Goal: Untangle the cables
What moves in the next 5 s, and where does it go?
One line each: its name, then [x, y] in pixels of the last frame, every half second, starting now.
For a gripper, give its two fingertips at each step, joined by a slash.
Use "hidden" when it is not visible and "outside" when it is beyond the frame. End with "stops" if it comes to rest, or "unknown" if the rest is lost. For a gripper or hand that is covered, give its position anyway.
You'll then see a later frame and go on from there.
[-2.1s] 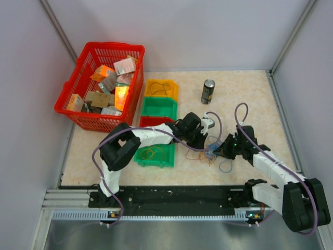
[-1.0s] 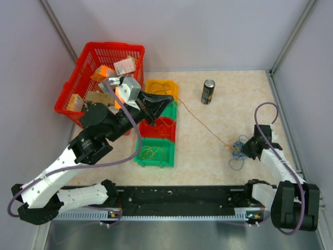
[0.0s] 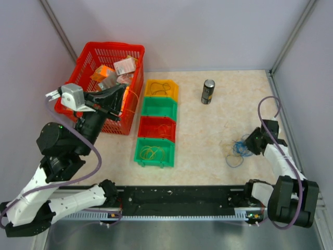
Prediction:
orange cable: [131, 102] [175, 118] [188, 129] [190, 146] [189, 147] [189, 147] [189, 147] [189, 147] [179, 124] [162, 103] [160, 105]
robot's left gripper: [127, 83]/[127, 83] [166, 89]/[166, 89] [191, 99]/[191, 99] [198, 140]/[198, 140] [199, 139]/[203, 141] [195, 137]/[208, 146] [197, 141]/[202, 146] [199, 142]/[199, 142] [186, 105]/[186, 105] [166, 91]/[166, 91] [164, 101]/[164, 101]
robot's right gripper: [244, 144]/[249, 148] [229, 128]/[242, 134] [223, 137]/[234, 142] stops

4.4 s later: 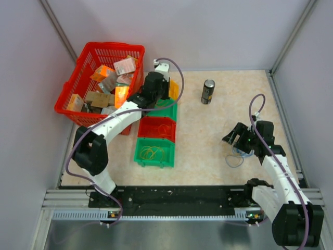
yellow cable: [230, 142] [230, 142] [230, 142] [230, 142] [230, 142] [221, 145] [215, 154] [214, 155] [213, 156] [212, 155] [208, 149]
yellow cable: [233, 151] [233, 151] [233, 151] [233, 151] [233, 151] [224, 151] [216, 158] [215, 158] [214, 158] [214, 158] [210, 157]
blue cable bundle: [240, 152] [240, 152] [240, 152] [240, 152] [240, 152] [232, 151] [224, 152] [223, 154] [223, 155] [223, 154] [220, 156]
thin blue cable: [242, 149] [242, 149] [242, 149] [242, 149] [242, 149] [233, 147] [224, 147] [223, 149] [223, 150] [223, 151] [220, 153]
robot's left gripper: [167, 89]/[167, 89] [164, 100]/[164, 100] [163, 105]/[163, 105] [159, 104]/[161, 104] [156, 98]/[168, 98] [182, 127]/[193, 131] [200, 149]/[209, 154] [211, 146]/[219, 151] [211, 148]/[216, 153] [211, 144]/[211, 144] [206, 128]/[206, 128]
robot's right gripper: [223, 139]/[233, 144] [223, 139]/[233, 145] [223, 139]/[233, 145] [223, 139]/[233, 145] [227, 139]/[238, 146] [232, 147]/[237, 151] [216, 147]/[218, 148] [215, 147]/[216, 148] [215, 147]/[216, 148] [216, 143]/[225, 150] [218, 139]/[230, 146]

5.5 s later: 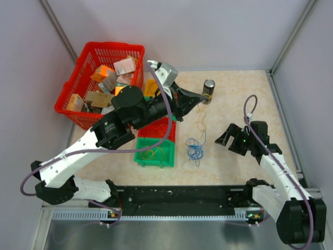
yellow cable: [201, 119] [204, 117] [200, 108] [168, 109] [174, 125] [168, 138] [161, 147] [159, 150] stops
yellow cable: [195, 153] [194, 158] [206, 162] [225, 153] [224, 151] [223, 151] [222, 151] [221, 151] [217, 152] [210, 157] [209, 158]
blue cable bundle: [195, 151] [193, 157] [208, 159] [230, 153] [232, 151] [232, 151] [232, 151] [231, 151] [228, 152] [222, 155] [221, 155]
thin blue cable: [197, 147] [195, 154] [208, 155] [233, 145] [235, 145] [235, 144] [235, 144] [234, 144] [232, 146] [226, 149] [224, 150]
robot's left gripper: [203, 97]/[203, 97] [210, 97]/[210, 97] [198, 85]/[198, 85] [157, 66]/[157, 66] [174, 88]/[174, 88] [161, 112]/[161, 112] [150, 135]/[150, 135] [146, 151]/[146, 151] [143, 148]/[155, 144] [153, 138]/[167, 137] [144, 145]/[161, 139]
robot's right gripper: [216, 141]/[228, 148] [190, 150]/[200, 150] [209, 148]/[212, 149] [246, 147]/[251, 152] [236, 139]/[245, 146] [232, 140]/[242, 147] [232, 139]/[241, 146] [231, 139]/[240, 146] [230, 140]/[239, 146] [218, 147]/[226, 151] [216, 150]/[223, 153]

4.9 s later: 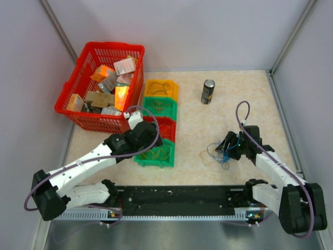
yellow cable: [209, 158] [209, 158] [209, 158] [209, 158] [211, 162] [211, 159] [212, 156] [193, 131] [162, 112] [145, 107] [154, 116]
blue cable bundle: [221, 155] [221, 155] [221, 155] [221, 155] [223, 155] [223, 155] [223, 155] [227, 153] [234, 153] stops
thin blue cable: [224, 150] [224, 150] [224, 150] [224, 150] [224, 148] [224, 148] [224, 149] [225, 147] [231, 146] [235, 145] [234, 145]
robot's left gripper: [144, 145]/[161, 139] [138, 152]/[156, 148] [137, 146]/[156, 148] [150, 132]/[164, 134] [196, 151]/[209, 156] [199, 161]/[212, 165] [199, 147]/[200, 148] [171, 106]/[171, 106] [143, 93]/[143, 93] [111, 89]/[111, 89] [139, 106]/[139, 106]
robot's right gripper: [216, 150]/[223, 153] [216, 149]/[224, 153] [216, 149]/[224, 153] [217, 150]/[223, 153] [218, 152]/[219, 152] [218, 151]/[220, 152] [219, 151]/[221, 153] [224, 152]/[226, 153] [236, 151]/[236, 151] stops

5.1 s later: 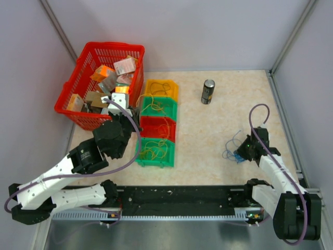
yellow cable: [157, 118] [159, 130] [159, 143] [149, 137] [152, 140] [155, 147] [155, 151] stops
blue cable bundle: [235, 154] [235, 154] [234, 154] [234, 154] [233, 154] [233, 154] [233, 154] [232, 154] [227, 154] [221, 155] [215, 156]
thin blue cable: [234, 145] [233, 145] [232, 145] [232, 145] [232, 145] [232, 145] [231, 145] [230, 145] [225, 147] [220, 149] [214, 152]
robot's left gripper: [139, 108]/[139, 108] [139, 117]/[139, 117] [138, 133]/[138, 133] [126, 125]/[126, 125] [126, 126]/[126, 126] [142, 142]/[142, 142] [151, 151]/[151, 151] [146, 151]/[157, 151] [158, 138]/[171, 140] [194, 155]/[204, 159] [205, 160]/[212, 164]
robot's right gripper: [236, 152]/[237, 152] [236, 152]/[236, 152] [235, 152]/[235, 152] [235, 152]/[235, 152] [234, 151]/[234, 152] [234, 152]/[234, 152] [233, 152]/[233, 152] [231, 152]/[232, 152] [214, 153]/[214, 154] [205, 154]/[205, 154] [205, 153]/[205, 153]

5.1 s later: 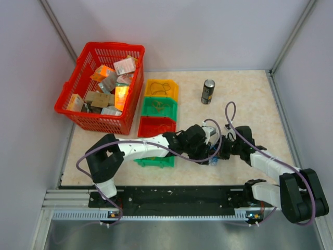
blue cable bundle: [214, 156] [213, 157] [218, 159] [218, 157] [218, 157] [218, 157] [218, 157] [221, 155] stops
thin blue cable: [212, 153] [206, 156] [195, 133] [187, 127] [180, 114] [178, 123] [179, 117] [171, 117] [167, 113] [187, 125] [186, 139]
robot's left gripper: [206, 162]/[208, 163] [205, 144]/[205, 144] [193, 127]/[193, 127] [182, 112]/[182, 112] [178, 110]/[178, 110] [176, 108]/[176, 108] [177, 109]/[177, 109] [172, 107]/[172, 107] [161, 104]/[161, 104] [180, 115]/[180, 115] [192, 129]/[192, 129]
robot's right gripper: [206, 154]/[206, 154] [209, 154]/[212, 155] [211, 152]/[221, 155] [213, 150]/[224, 154] [213, 151]/[225, 155] [213, 150]/[224, 154] [213, 150]/[224, 154] [222, 136]/[238, 141] [200, 126]/[213, 127] [191, 133]/[200, 126] [190, 134]/[200, 127]

